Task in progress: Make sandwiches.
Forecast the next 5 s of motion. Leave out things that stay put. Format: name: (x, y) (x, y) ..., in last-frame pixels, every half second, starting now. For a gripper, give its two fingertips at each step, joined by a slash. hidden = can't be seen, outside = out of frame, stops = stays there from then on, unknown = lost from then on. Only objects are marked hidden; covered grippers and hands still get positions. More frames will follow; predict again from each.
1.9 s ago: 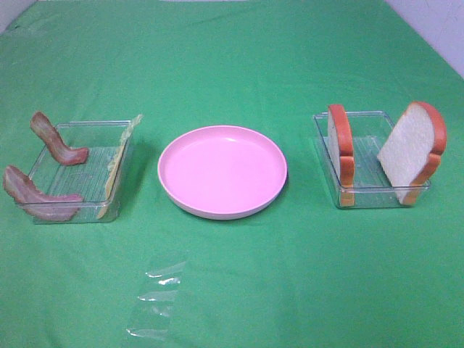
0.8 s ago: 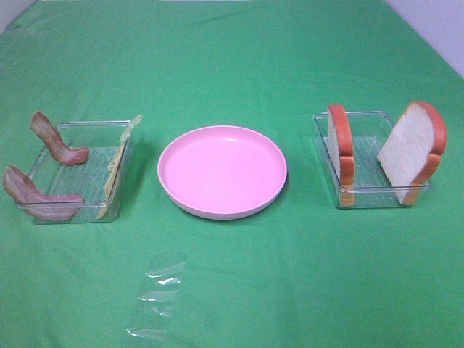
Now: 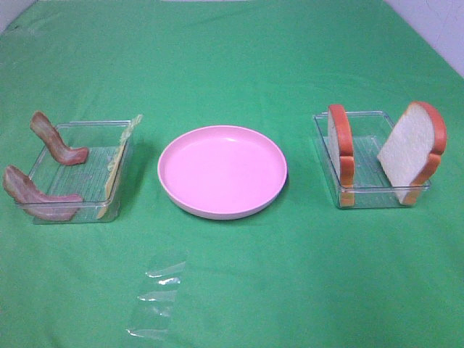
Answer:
white bread slice: (412, 152) (412, 152) (412, 152) (412, 152) (412, 152) (418, 132) (428, 99) (418, 40) (303, 26) (220, 103) (212, 144)
right gripper: outside outside (410, 107)/(463, 105) (401, 117)/(463, 114) (393, 136)/(452, 129) (404, 122)/(450, 114) (426, 86)/(456, 78) (436, 17)/(460, 13) outside (202, 104)/(231, 97) (210, 131)/(234, 126)

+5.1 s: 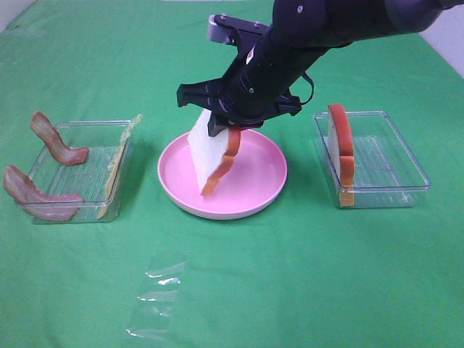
white bread slice: (214, 149) (210, 152) (220, 154) (237, 158) (235, 165) stops
right gripper: (212, 136)/(235, 130) (208, 138)/(229, 133) (200, 147)/(252, 140) (217, 121)/(273, 107) (236, 82)/(295, 60) (342, 76)/(376, 62) (460, 89)/(463, 87) outside outside outside outside

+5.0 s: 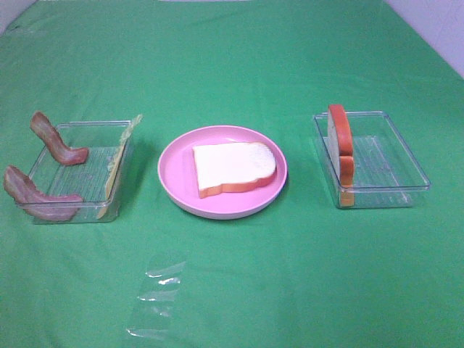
pale green lettuce leaf: (122, 146) (122, 146) (122, 146) (122, 146) (122, 146) (122, 146) (122, 146) (122, 146) (121, 146) (119, 148) (115, 119)
left gripper: outside outside outside outside (0, 77)/(72, 68) (40, 94)/(117, 91) (87, 117)/(156, 114) (105, 129)/(165, 125) (118, 136)/(145, 136) (124, 136)/(133, 138) (118, 107)/(125, 110)

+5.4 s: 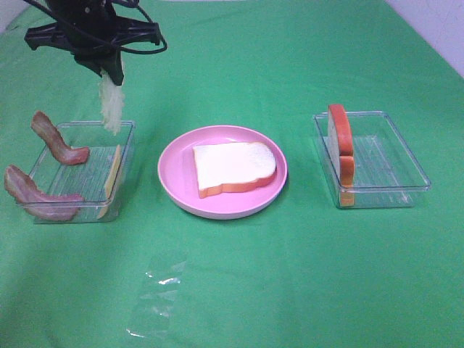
white bread slice: (233, 168) (233, 168) (233, 168) (230, 167) (226, 166) stops
pale green lettuce leaf: (112, 94) (203, 98) (241, 141) (233, 150) (225, 158) (218, 167) stops
left gripper: (113, 83)/(120, 85) (205, 85)/(210, 83) (242, 127)/(247, 124) (221, 116)/(244, 108) (200, 105)/(240, 92) (176, 94)/(233, 78) (121, 81)/(185, 77) (71, 87)/(138, 88) (20, 93)/(91, 95) (10, 93)/(69, 92) (1, 93)/(47, 88)

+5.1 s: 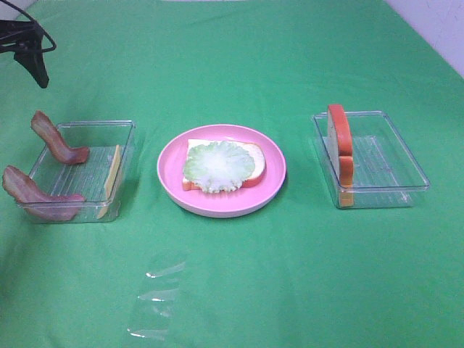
bacon strip: (57, 143) (57, 143) (57, 143) (60, 144) (75, 96) (157, 66) (258, 121) (254, 154) (235, 160) (230, 161) (227, 163)
left gripper: (0, 93)/(44, 88) (13, 121)/(69, 109) (31, 127)/(63, 124) (50, 129)/(61, 129) (73, 81)/(79, 81) (155, 48)/(161, 48) (257, 103)/(263, 103) (240, 137)/(247, 137) (214, 146)/(220, 146) (199, 143)/(222, 146) (176, 138)/(233, 147)

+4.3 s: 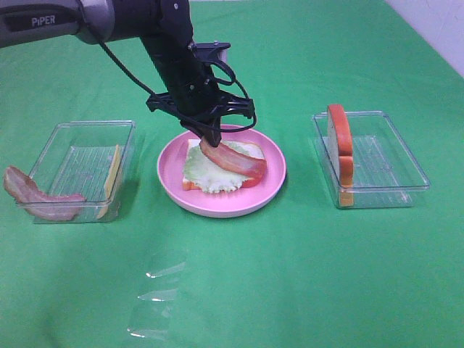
left gripper: (210, 146)/(217, 146) (187, 140)/(228, 147) (156, 113)/(217, 122) (119, 67)/(187, 76) (66, 63)/(142, 72) (8, 95)/(89, 105) (0, 120)/(36, 127) (0, 138)/(6, 141) (0, 152)/(12, 150) (0, 164)/(32, 158) (0, 180)/(52, 172)

